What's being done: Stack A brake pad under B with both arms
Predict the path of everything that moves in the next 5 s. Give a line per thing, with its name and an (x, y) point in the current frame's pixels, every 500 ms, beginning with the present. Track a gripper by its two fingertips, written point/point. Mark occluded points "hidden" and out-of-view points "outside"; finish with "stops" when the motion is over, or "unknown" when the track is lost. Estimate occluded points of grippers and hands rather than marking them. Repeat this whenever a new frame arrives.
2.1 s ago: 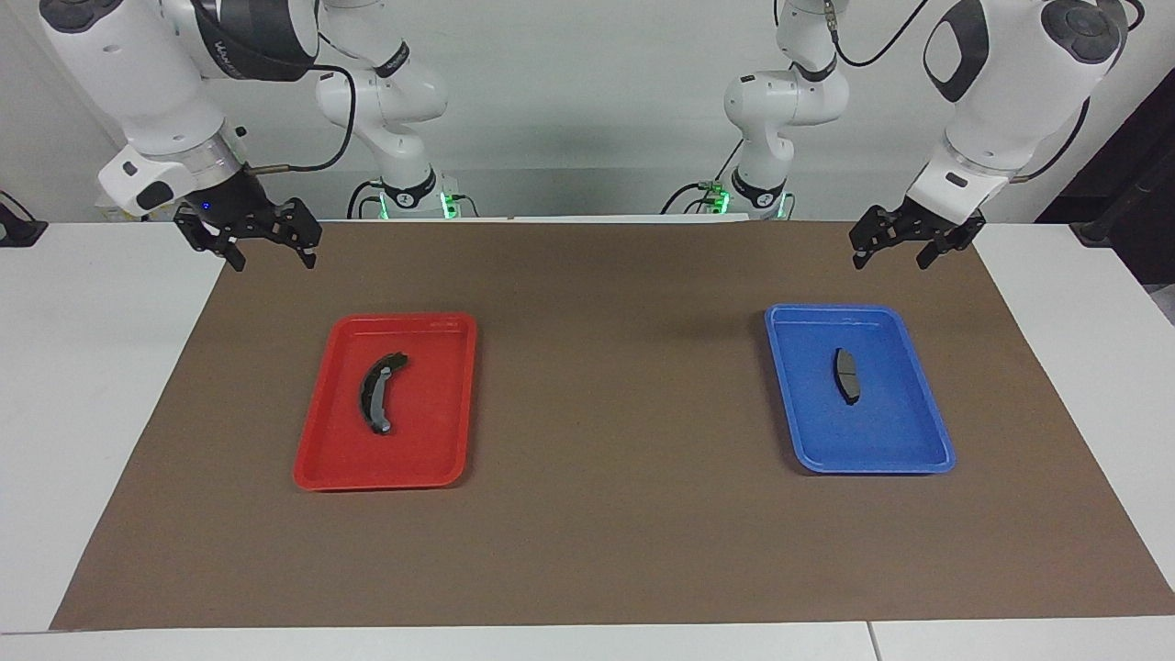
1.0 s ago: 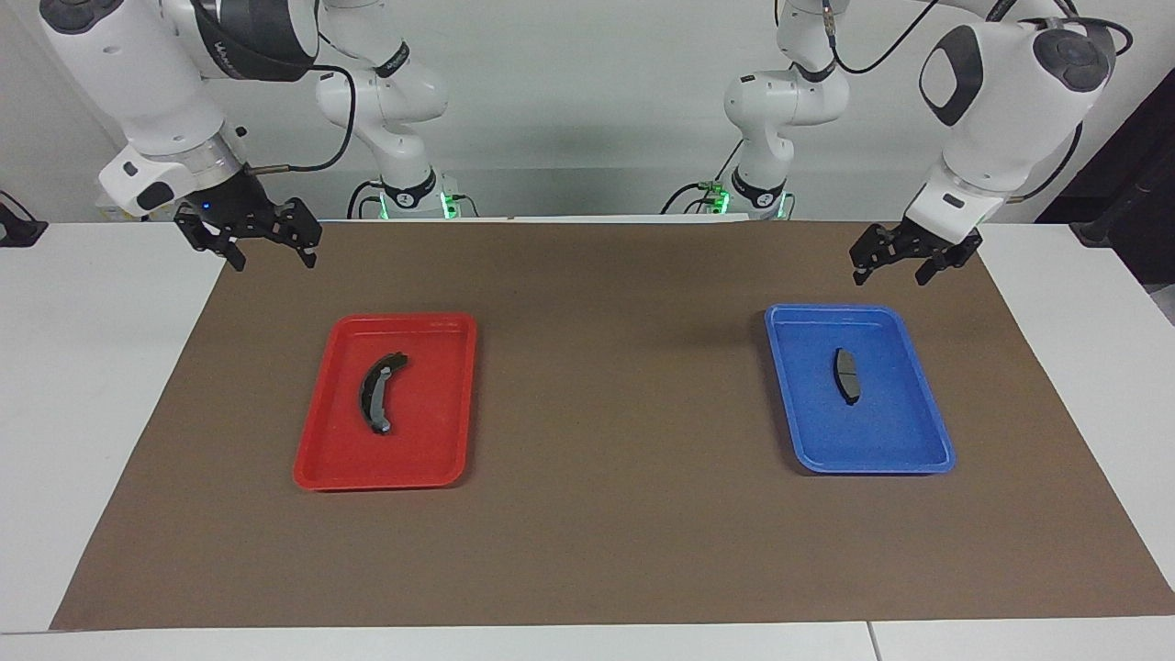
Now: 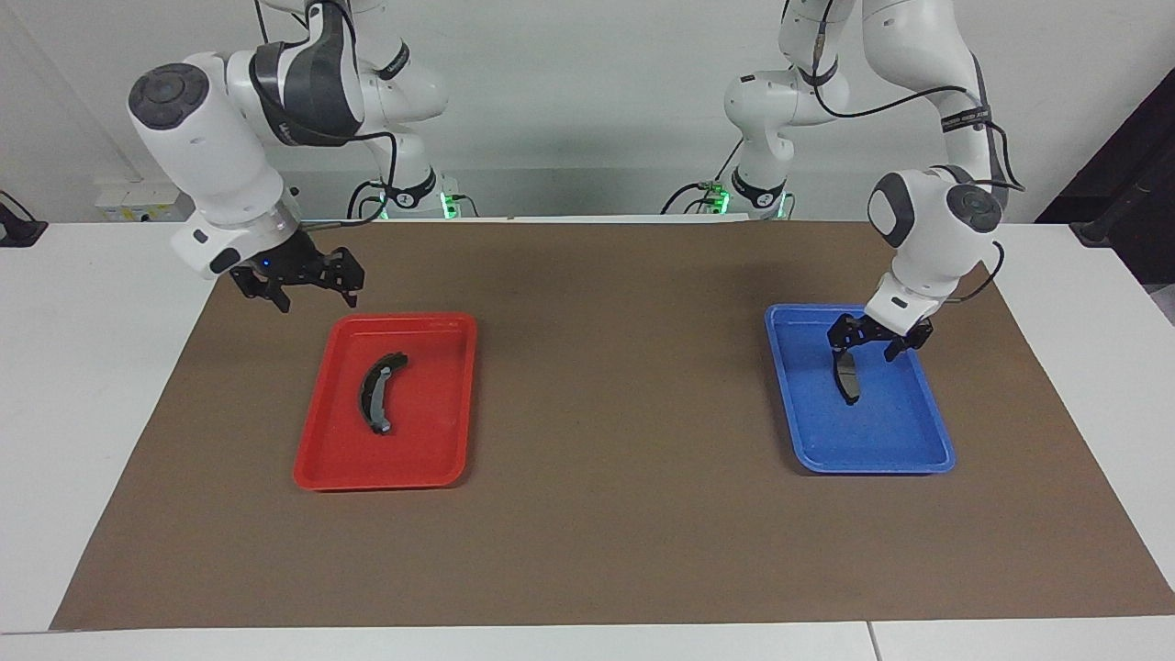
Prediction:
small dark brake pad: (846, 375) (846, 375) (846, 376) (848, 377) (853, 380) (808, 376) (702, 356) (634, 351) (588, 373) (577, 378) (578, 382)
robot's left gripper: (840, 358)/(888, 359) (825, 367)/(871, 368) (824, 373)/(865, 373) (832, 373)/(855, 373) (851, 372)/(872, 373) (793, 372)/(815, 371) (680, 346)/(702, 344) (615, 341)/(637, 338) (572, 373)/(593, 370) (562, 378)/(581, 375) (563, 388)/(591, 383)
robot's right gripper: (288, 307)/(350, 302) (330, 347)/(386, 344) (342, 369)/(394, 367) (351, 389)/(397, 386) (358, 395)/(394, 391) (360, 395)/(390, 392) (360, 396)/(385, 392) (360, 396)/(384, 393) (349, 395)/(374, 392) stops

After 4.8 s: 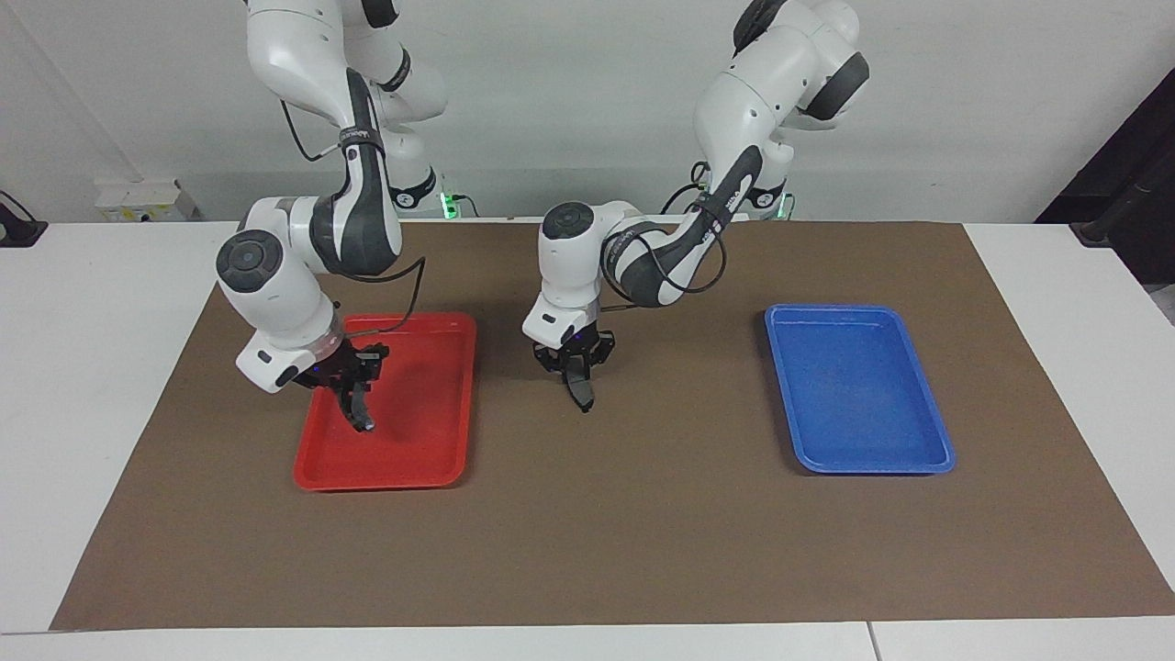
long curved brake shoe: (358, 391) (363, 391) (395, 385) (472, 378) (556, 378) (571, 378) (578, 377) stops
robot's left gripper: (564, 382)/(584, 379) (569, 394)/(604, 385) (605, 391)/(656, 377) (722, 342)/(780, 332) (859, 286)/(922, 282) (851, 278)/(913, 275) (849, 282)/(910, 279) (854, 280)/(915, 276) (863, 277)/(925, 273) (869, 256)/(931, 252) (868, 256)/(930, 252)
robot's right gripper: (341, 391)/(366, 388) (342, 390)/(367, 387) (377, 385)/(402, 381) (455, 378)/(480, 374) (538, 381)/(561, 376) (549, 385)/(572, 379) (556, 385)/(577, 378) (559, 388)/(580, 381) (561, 389)/(582, 381) (560, 386)/(596, 373) (540, 381)/(590, 366)

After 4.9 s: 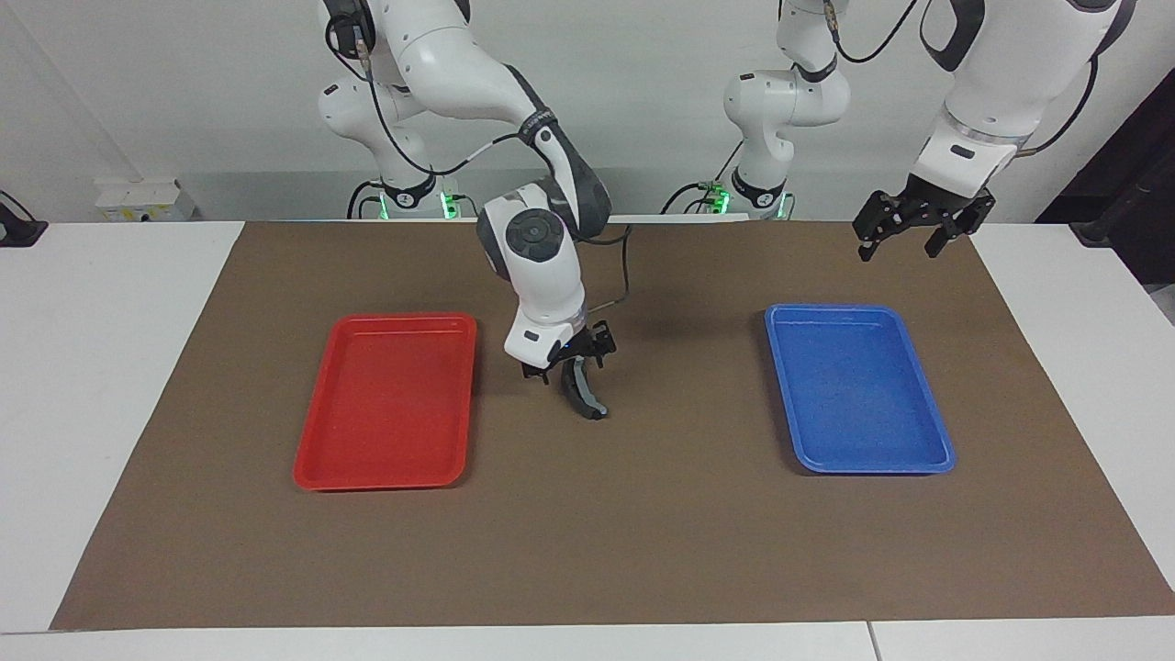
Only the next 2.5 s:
robot's right gripper: (549, 382)/(598, 367) (431, 360)/(488, 353) (310, 305)/(370, 309) (255, 271)/(318, 273) (235, 257)/(298, 261) (226, 252)/(289, 257)

